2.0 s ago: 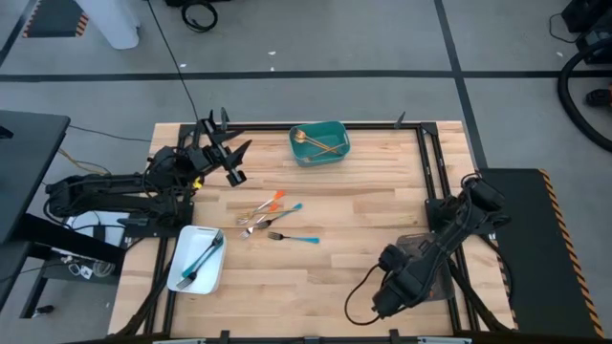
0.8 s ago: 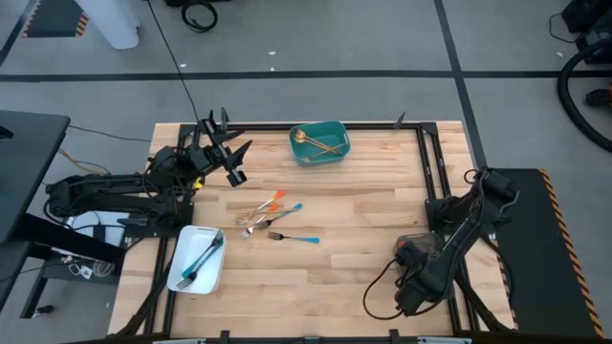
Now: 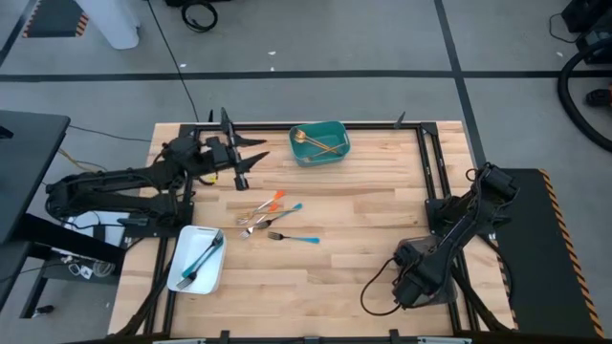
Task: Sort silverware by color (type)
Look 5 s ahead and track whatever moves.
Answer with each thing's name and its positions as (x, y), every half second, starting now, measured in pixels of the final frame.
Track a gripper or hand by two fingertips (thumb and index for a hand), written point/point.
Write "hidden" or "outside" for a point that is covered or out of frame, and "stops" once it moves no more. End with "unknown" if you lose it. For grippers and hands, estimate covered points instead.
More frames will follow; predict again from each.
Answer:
robot's left gripper: (266, 141)/(269, 151) (270, 149)/(272, 160) (271, 151)/(273, 161) (273, 159)/(274, 169) (270, 170)/(271, 179) (270, 175)/(271, 184) (264, 198)/(264, 207) (257, 218)/(255, 226) (255, 223)/(254, 231) (253, 224)/(251, 233) (254, 208)/(255, 216)
robot's right gripper: (422, 272)/(423, 272) (422, 275)/(426, 272) (419, 273)/(425, 268) (420, 268)/(425, 263) (407, 254)/(412, 249) (390, 235)/(394, 230) (374, 228)/(378, 223) (351, 222)/(353, 216) (313, 217)/(314, 211) (298, 210)/(299, 203) (292, 212)/(293, 205)

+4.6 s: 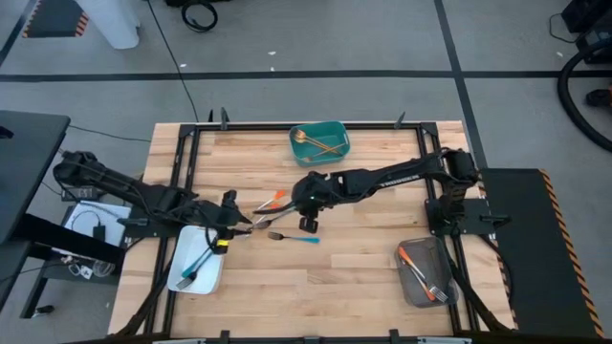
gold fork: (267, 213) (267, 213) (267, 213) (267, 213) (267, 213) (267, 213) (267, 213) (267, 212) (273, 205) (287, 189) (299, 169)
robot's left gripper: (252, 224)/(251, 233) (255, 204)/(256, 212) (262, 201)/(264, 209) (268, 208)/(270, 215) (270, 209)/(272, 216) (269, 209)/(271, 216) (270, 211)/(271, 214) (270, 212)/(270, 213) (280, 205)/(281, 207) (292, 187)/(293, 189) (302, 169)/(302, 170)
robot's right gripper: (296, 210)/(297, 203) (290, 215)/(291, 208) (289, 232)/(290, 225) (294, 239)/(295, 232) (300, 237)/(300, 230) (299, 237)/(300, 230) (299, 238)/(300, 231) (300, 241)/(300, 234) (304, 248)/(304, 241) (313, 249)/(315, 243) (317, 251)/(319, 244)

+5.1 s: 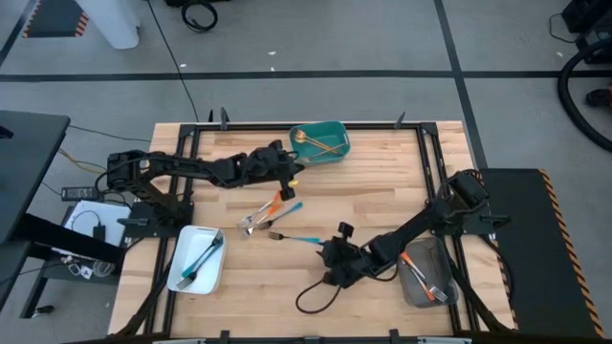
gold fork: (301, 165) (310, 154) (310, 145) (314, 140) (314, 141) (313, 143) (314, 140) stops
robot's left gripper: (303, 167)/(304, 168) (310, 151)/(311, 153) (315, 142)/(315, 143) (321, 139)/(321, 140) (320, 139)/(320, 141) (315, 145)/(315, 146) (314, 141)/(314, 142) (320, 142)/(320, 143) (321, 148)/(320, 149) (316, 140)/(315, 141) (316, 133)/(315, 134)
robot's right gripper: (317, 251)/(319, 244) (318, 255)/(321, 248) (321, 261)/(323, 254) stops

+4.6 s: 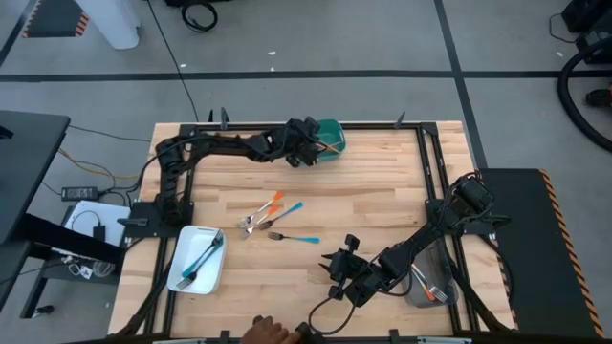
human hand: (293, 342)/(300, 333) (297, 340)/(302, 328) (301, 337)/(303, 323) (305, 336)/(307, 322) (305, 334)/(307, 321) (304, 333)/(308, 319) (301, 338)/(307, 322) outside outside outside outside
robot's left gripper: (317, 139)/(317, 140) (315, 134)/(315, 135) (318, 135)/(317, 136) (323, 134)/(322, 135) (322, 134)/(322, 136) (322, 137)/(322, 139) (322, 137)/(319, 145) (311, 136)/(310, 144) (299, 155)/(299, 164) (288, 179)/(289, 187) (285, 201)/(286, 209)
robot's right gripper: (320, 264)/(323, 257) (320, 264)/(322, 257) (319, 263)/(321, 256) (319, 263)/(321, 256) (319, 264)/(321, 257) (319, 264)/(321, 257) (319, 264)/(321, 257) (325, 262)/(327, 254) (336, 248)/(338, 240) (329, 226)/(330, 221) (318, 224)/(318, 219)

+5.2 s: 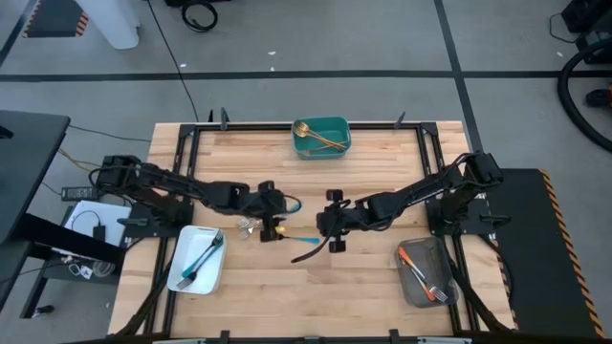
teal-handled black fork: (294, 238) (294, 238) (294, 238) (294, 238) (294, 238) (287, 240) (271, 244) (255, 248) (228, 263) (213, 255) (208, 257)
robot's left gripper: (285, 210)/(286, 219) (280, 224)/(282, 233) (287, 231)/(288, 239) (290, 234)/(290, 242) (289, 239)/(289, 240) (288, 238)/(288, 238) (271, 236)/(271, 236) (251, 247)/(251, 247) (222, 268)/(222, 268) (210, 258)/(210, 258) (201, 263)/(201, 263)
robot's right gripper: (318, 224)/(318, 219) (314, 227)/(314, 222) (317, 233)/(317, 227) (319, 234)/(319, 229) (319, 235)/(319, 230) (316, 233)/(316, 227) (312, 225)/(313, 220) (308, 216)/(309, 211) (304, 213)/(305, 208) stops

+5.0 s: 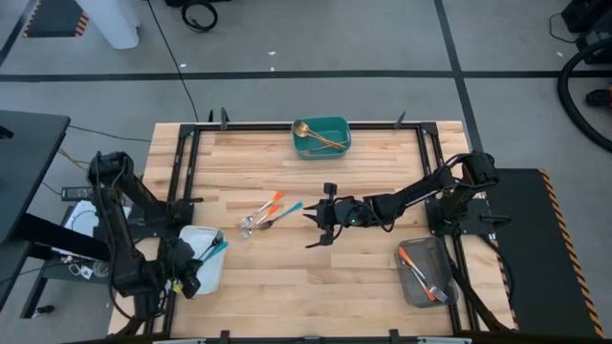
teal-handled black fork: (208, 257) (203, 256) (197, 252) (199, 256) (193, 256) (194, 257) hidden hidden hidden hidden hidden
robot's left gripper: (201, 263)/(201, 263) (189, 259)/(190, 259) (191, 254)/(191, 254) (195, 258)/(197, 260) (195, 255)/(201, 261) (204, 253)/(209, 259) (205, 256)/(208, 258) (203, 258)/(205, 259) (204, 261)/(209, 264) (200, 260)/(207, 265) (201, 268)/(201, 268)

